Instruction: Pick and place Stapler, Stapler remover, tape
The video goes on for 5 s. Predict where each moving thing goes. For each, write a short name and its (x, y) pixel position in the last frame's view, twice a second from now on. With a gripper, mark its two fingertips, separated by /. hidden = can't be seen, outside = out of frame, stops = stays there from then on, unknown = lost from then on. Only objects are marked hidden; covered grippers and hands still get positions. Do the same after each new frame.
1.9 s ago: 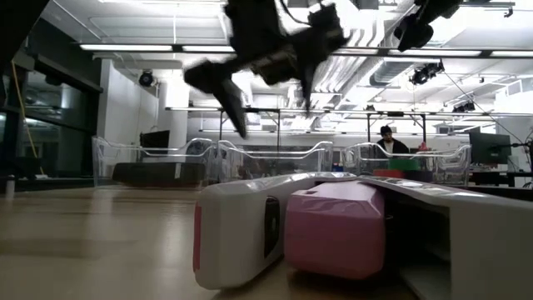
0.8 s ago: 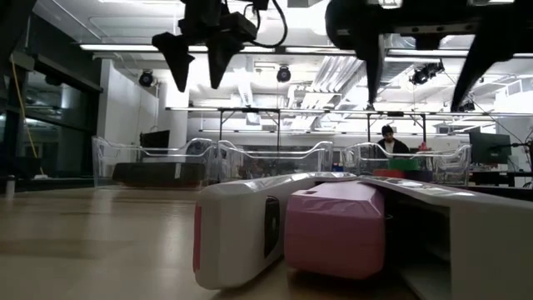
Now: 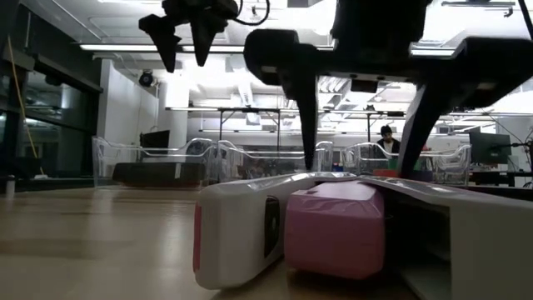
pink and white stapler: (354, 229) (354, 229) (331, 232) (258, 204) (268, 122) (297, 83) (307, 51) (318, 18) (324, 3) stops
robot's left gripper: (171, 73)/(200, 68) (170, 69)/(200, 64) (170, 69)/(200, 64) (170, 69)/(199, 64) (171, 70)/(199, 64) (199, 73)/(225, 67) (218, 65)/(245, 61) (261, 38)/(287, 27) (296, 22)/outside (296, 21)/outside (309, 14)/outside
robot's right gripper: (405, 183)/(319, 170) (396, 216)/(309, 200) (372, 212)/(304, 197) (349, 201)/(302, 194) (323, 135)/(299, 138) (331, 101)/(322, 106) (340, 86)/(338, 89) (331, 57)/(331, 64) (333, 5)/(330, 16) (332, 14)/(330, 24) outside/(325, 10)

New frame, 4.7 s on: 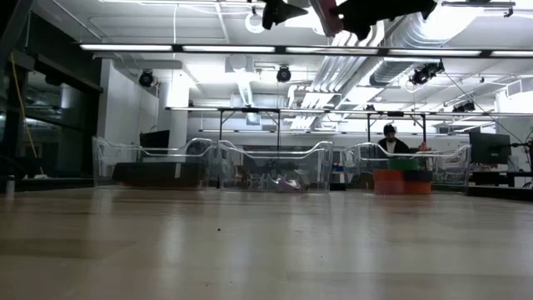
pink and white stapler: (321, 2) (321, 1) (319, 0) (311, 0) (303, 0) (304, 0) (305, 0) (306, 0) (284, 17) (242, 60) (213, 94)
robot's left gripper: (306, 14)/outside (312, 8)/outside (315, 1)/outside outside outside outside outside outside (290, 25)/(301, 14) (236, 72)/(252, 69) (208, 106)/(223, 109)
robot's right gripper: (329, 13)/(327, 23) outside/(325, 6) outside outside/(310, 5) outside/(301, 6) outside/(308, 8) (310, 1)/(309, 11) (311, 3)/(309, 14) (319, 6)/(319, 24) (340, 26)/(345, 38) (345, 34)/(352, 45)

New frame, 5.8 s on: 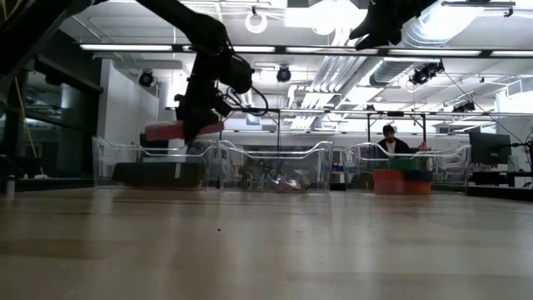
pink and white stapler: (184, 130) (170, 142) (167, 151) (170, 152) (169, 171) hidden hidden hidden hidden hidden hidden
robot's left gripper: (181, 136)/(186, 143) (168, 151)/(167, 156) (166, 161)/(163, 164) (170, 162)/(166, 165) (169, 161)/(164, 165) (178, 152)/(180, 154) (242, 111)/(252, 106) (298, 60)/(304, 38) (342, 47)/(349, 11) (373, 20)/outside outside
robot's right gripper: (349, 40)/(355, 50) (349, 40)/(355, 50) (349, 40)/(355, 51) (349, 39)/(355, 51) (349, 40)/(356, 51) (349, 40)/(356, 52) (351, 43)/(359, 57) (381, 28)/(385, 48) (401, 30)/(402, 57) (409, 50)/(399, 83) (423, 33)/(400, 71)

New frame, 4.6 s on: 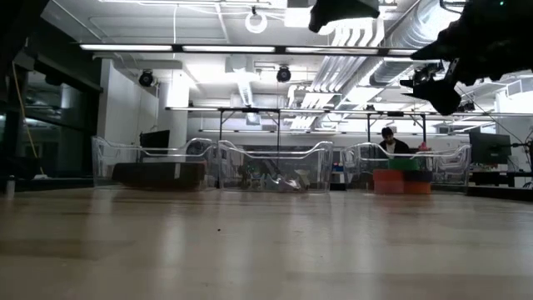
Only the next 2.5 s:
robot's left gripper: (375, 17)/outside outside outside (180, 21)/outside (137, 49)/(118, 6) (129, 92)/(120, 62)
robot's right gripper: (409, 57)/(400, 89) (425, 34)/(401, 73) (430, 45)/(408, 83) (422, 50)/(406, 86) (420, 49)/(405, 86) (419, 53)/(405, 91)

